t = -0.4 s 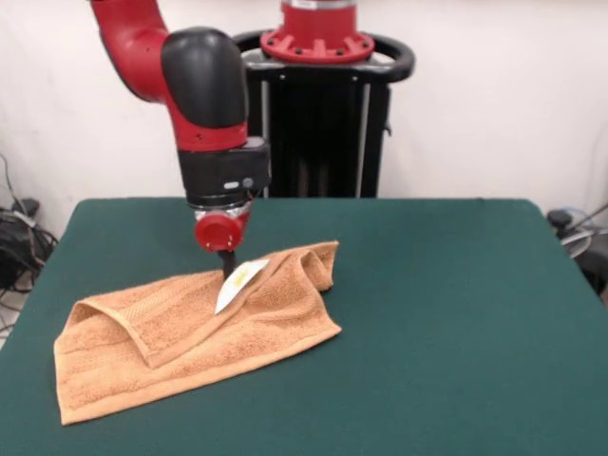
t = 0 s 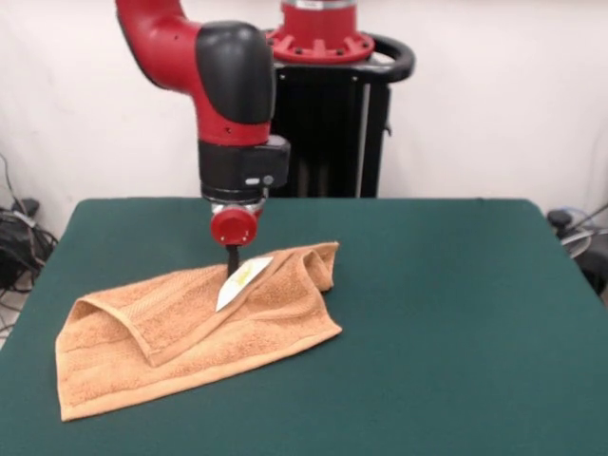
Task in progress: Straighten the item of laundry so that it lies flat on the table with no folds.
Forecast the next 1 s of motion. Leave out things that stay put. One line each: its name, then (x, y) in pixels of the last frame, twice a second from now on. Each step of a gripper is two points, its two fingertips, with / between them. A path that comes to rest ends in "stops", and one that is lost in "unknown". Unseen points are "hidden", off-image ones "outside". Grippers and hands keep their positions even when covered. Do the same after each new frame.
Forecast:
orange towel: (191, 328) (186, 322) (177, 316)
gripper: (233, 278)/(233, 278) (226, 270)/(226, 270) (214, 263)/(214, 263)

